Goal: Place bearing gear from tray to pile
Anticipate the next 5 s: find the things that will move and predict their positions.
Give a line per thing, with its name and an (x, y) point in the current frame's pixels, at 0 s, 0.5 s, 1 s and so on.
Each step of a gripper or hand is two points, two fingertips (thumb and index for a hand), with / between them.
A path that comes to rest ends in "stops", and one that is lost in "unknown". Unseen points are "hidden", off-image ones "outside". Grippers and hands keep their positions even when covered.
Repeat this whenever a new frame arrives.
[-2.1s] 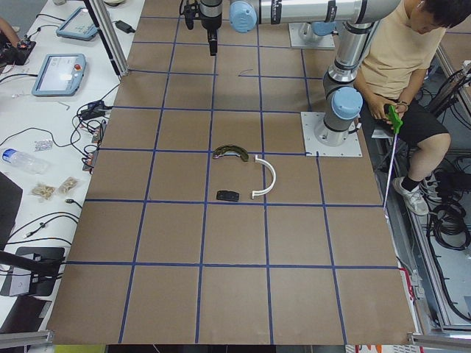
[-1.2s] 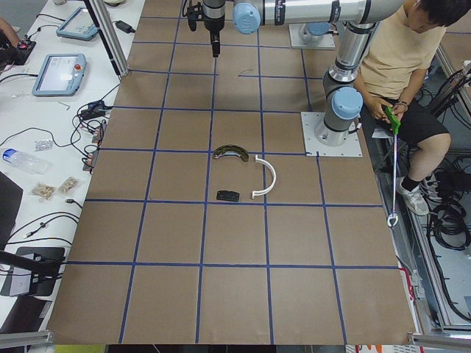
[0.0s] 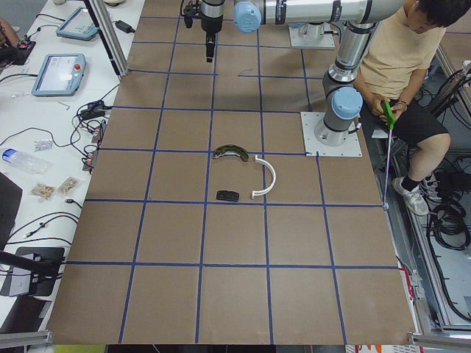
hand on the left: (388, 101)/(384, 115) (390, 98)/(386, 112) (392, 95)/(389, 108) (392, 95)/(389, 107) (392, 95)/(389, 106) (392, 94)/(389, 105) (391, 92)/(388, 103) (391, 89)/(388, 102) (391, 89)/(388, 103) stops
robot's right gripper: outside outside outside outside outside outside outside outside (211, 11)/(211, 10) (215, 48)/(216, 46) (223, 76)/(224, 75)

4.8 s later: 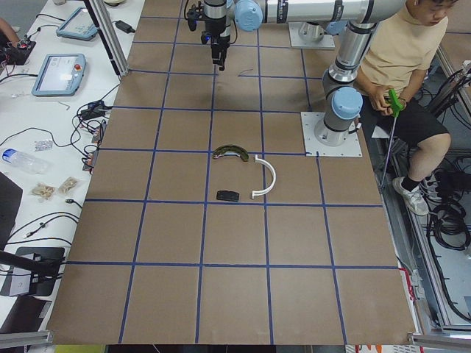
small black bearing gear: (222, 69) (222, 75) (223, 81) (223, 86) stops
robot's right gripper: (222, 70)/(222, 69) (224, 79)/(225, 76) (212, 63)/(212, 54) (203, 27)/(200, 16) outside outside outside outside outside outside outside

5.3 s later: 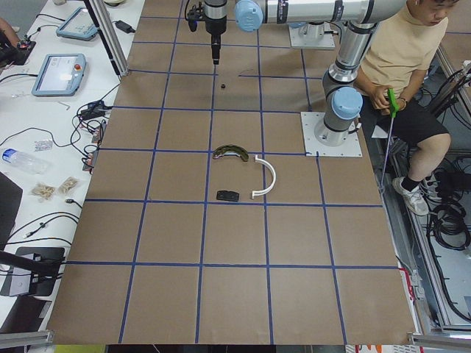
robot's right gripper: outside outside (197, 15)/(196, 13) (205, 49)/(205, 48) (218, 73)/(219, 71) (223, 78)/(224, 76) (211, 61)/(214, 52) (206, 14)/(208, 3) outside outside outside

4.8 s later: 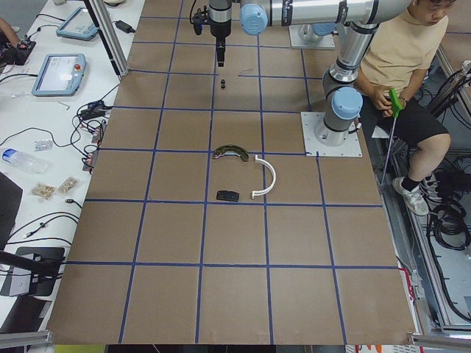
robot's left gripper: (221, 67)/(221, 52) (221, 67)/(221, 52) (221, 67)/(221, 52) (221, 67)/(221, 52) (221, 67)/(221, 52) (221, 67)/(221, 52) (221, 67)/(221, 52) (221, 67)/(221, 52) (221, 67)/(221, 53) (227, 69)/(224, 55) (234, 80)/(227, 67)

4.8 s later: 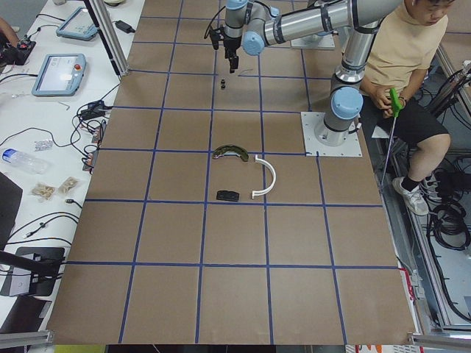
small black bearing gear: (223, 82) (223, 82) (223, 82) (223, 82) (223, 82) (223, 82) (223, 82) (223, 82) (223, 82) (219, 87) (215, 92)
robot's left gripper: (233, 76)/(227, 63) (236, 84)/(226, 73) (231, 85)/(220, 74) (225, 85)/(214, 75) (230, 85)/(218, 76) (232, 82)/(219, 75) (228, 83)/(217, 76) (225, 86)/(217, 80) (222, 85)/(219, 83) (213, 77)/(210, 74) (209, 79)/(206, 76)

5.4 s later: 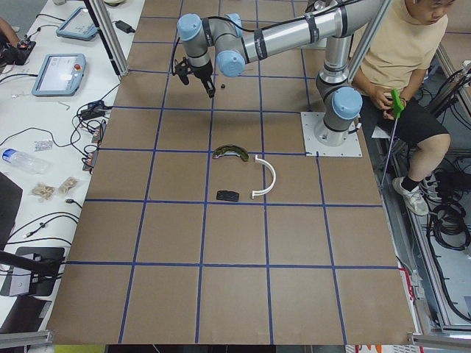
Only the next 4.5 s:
small black bearing gear: (223, 86) (223, 86) (223, 86) hidden hidden hidden hidden hidden hidden (216, 93)
small black bearing gear: (211, 96) (219, 125) (228, 153) (232, 168) stops
hand on the left: (394, 90)/(392, 104) (394, 90)/(392, 104) (394, 90)/(392, 104) (398, 91)/(394, 105) (403, 88)/(398, 101) (412, 82)/(412, 93) (443, 90)/(444, 98) outside outside outside
hand on the right: (388, 113)/(384, 117) (388, 113)/(384, 117) (388, 113)/(384, 117) (389, 111)/(385, 116) (391, 109)/(387, 115) (396, 103)/(392, 110) (406, 87)/(403, 93) (432, 50)/(433, 55) outside outside
robot's left gripper: (212, 101)/(210, 97) (220, 146)/(220, 141) (229, 165)/(229, 160) (229, 158)/(227, 144) (223, 116)/(219, 103) (221, 98)/(217, 86) (224, 95)/(220, 83) (224, 94)/(222, 86) (220, 91)/(219, 87) (214, 102)/(213, 98)

